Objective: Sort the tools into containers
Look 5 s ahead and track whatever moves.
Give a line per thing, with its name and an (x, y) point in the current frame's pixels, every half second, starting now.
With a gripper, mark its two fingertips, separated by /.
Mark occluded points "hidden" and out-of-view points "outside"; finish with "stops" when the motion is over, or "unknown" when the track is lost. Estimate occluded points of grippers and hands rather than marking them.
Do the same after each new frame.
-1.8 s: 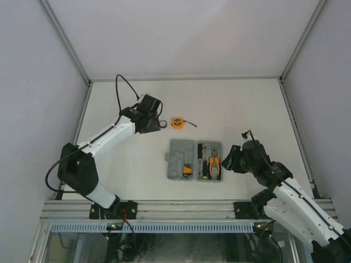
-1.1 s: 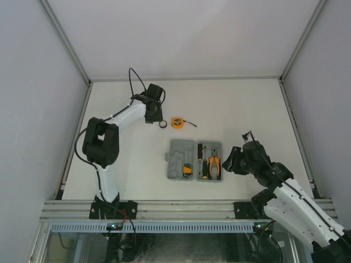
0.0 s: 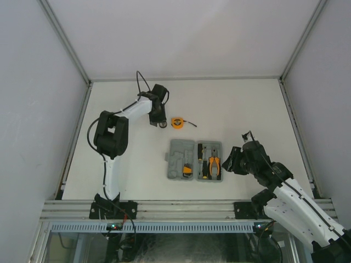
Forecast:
black electrical tape roll: (163, 124) (162, 124) (162, 125) (164, 131) (166, 137) (171, 152) (174, 168) (174, 172) (174, 175) stops
robot's left gripper: (158, 126)/(163, 125) (157, 126)/(161, 126) (158, 126)/(158, 126) (152, 129)/(152, 129) (156, 130)/(156, 130) (170, 154)/(170, 154) (171, 166)/(171, 166) (170, 168)/(170, 168) (171, 171)/(171, 171) (169, 171)/(171, 172) (170, 164)/(173, 165)
robot's right gripper: (223, 165)/(230, 166) (223, 165)/(230, 166) (223, 165)/(230, 166) (226, 162)/(232, 164) (230, 158)/(237, 160) (224, 158)/(231, 160) (222, 161)/(228, 163) (221, 162)/(227, 163) (221, 163)/(226, 164) stops

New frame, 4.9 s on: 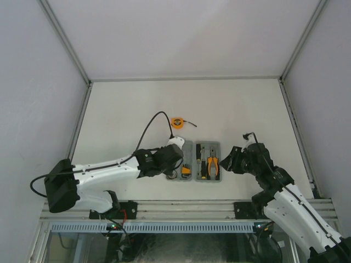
robot's left gripper: (169, 165)/(172, 167) (156, 154)/(161, 154) (157, 159)/(158, 158) (163, 171)/(163, 171) (166, 172)/(166, 172) (168, 172)/(168, 172) stops
robot's right gripper: (220, 164)/(226, 164) (199, 164)/(204, 163) (178, 167)/(182, 166) (177, 173)/(180, 172) (176, 173)/(178, 172) (175, 172)/(177, 172) (175, 173)/(178, 172) (175, 172)/(177, 171) (176, 172)/(177, 172) stops

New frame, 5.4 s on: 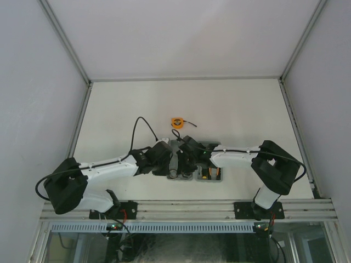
robot's left gripper: (169, 174)/(169, 174) (170, 175)/(170, 175) (173, 173)/(173, 173) (167, 174)/(170, 174) (163, 171)/(168, 172) (156, 158)/(160, 158) (152, 166)/(155, 166) (158, 171)/(160, 171) (159, 173)/(162, 173) (147, 162)/(152, 161) (135, 147)/(142, 145)
robot's right gripper: (178, 173)/(178, 173) (178, 173)/(179, 173) (181, 172)/(181, 172) (181, 172)/(181, 172) (180, 168)/(181, 168) (205, 159)/(206, 159) (222, 166)/(224, 166) (217, 163)/(217, 163) (217, 150)/(218, 150) (219, 133)/(229, 134) (207, 115)/(221, 115)

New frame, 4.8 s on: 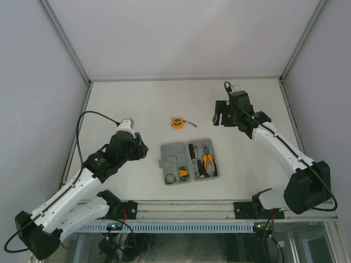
orange tape measure: (177, 123) (177, 123) (177, 123) (177, 123) (175, 123) (178, 125) (181, 129) stops
robot's left gripper: (141, 149)/(147, 148) (124, 143)/(131, 141) (119, 145)/(128, 142) stops
robot's right gripper: (214, 120)/(228, 120) (184, 113)/(202, 110) (168, 109)/(185, 107) (170, 118)/(185, 116) (169, 123)/(182, 121) (172, 126)/(182, 123) (180, 132)/(188, 127) (178, 120)/(190, 116) (172, 130)/(185, 128) (177, 128)/(190, 127) (176, 128)/(189, 126)

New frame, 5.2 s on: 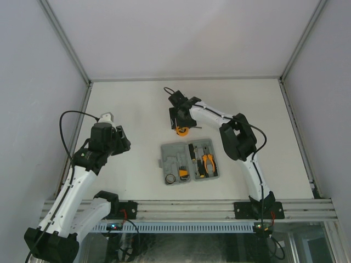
orange tape measure: (182, 130) (183, 130) (187, 124) (189, 129) (189, 141) (191, 150) (188, 153) (186, 149) (183, 145) (180, 142) (177, 139)
robot's left gripper: (120, 145)/(129, 143) (120, 145)/(129, 143) (118, 144)/(129, 141) (124, 136)/(136, 133) (149, 131)/(160, 133) (173, 136)/(183, 141) (184, 142)/(191, 147) (187, 147)/(189, 148) (187, 144)/(189, 145) (178, 135)/(180, 136) (174, 131)/(177, 132)
robot's right gripper: (177, 129)/(189, 127) (178, 131)/(189, 129) (182, 128)/(192, 126) (180, 126)/(190, 120) (186, 148)/(194, 137) (189, 156)/(194, 143) (186, 159)/(190, 146) (184, 159)/(188, 145) (184, 157)/(190, 143) (185, 151)/(199, 135) (176, 135)/(193, 131)

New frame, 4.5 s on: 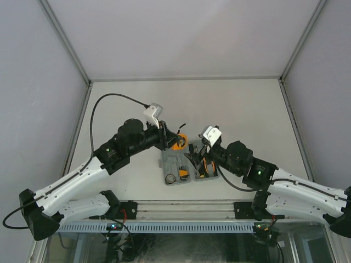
orange tape measure: (180, 142) (177, 139) (175, 136) (176, 135) (179, 133) (191, 139) (190, 153) (190, 151) (189, 151) (188, 150) (186, 148)
robot's left gripper: (178, 135)/(180, 136) (174, 131)/(177, 132) (173, 130)/(176, 131) (175, 130)/(177, 131) (170, 130)/(178, 132) (155, 129)/(165, 132) (149, 128)/(161, 131) (170, 134)/(178, 140) (179, 141)/(187, 147) (184, 144)/(188, 147) (186, 146)/(188, 147)
robot's right gripper: (184, 153)/(198, 136) (177, 134)/(194, 130) (171, 140)/(187, 136) (171, 139)/(180, 136) (175, 137)/(185, 133) (190, 148)/(197, 137) (196, 157)/(195, 146) (193, 154)/(192, 143) (191, 155)/(191, 143) stops

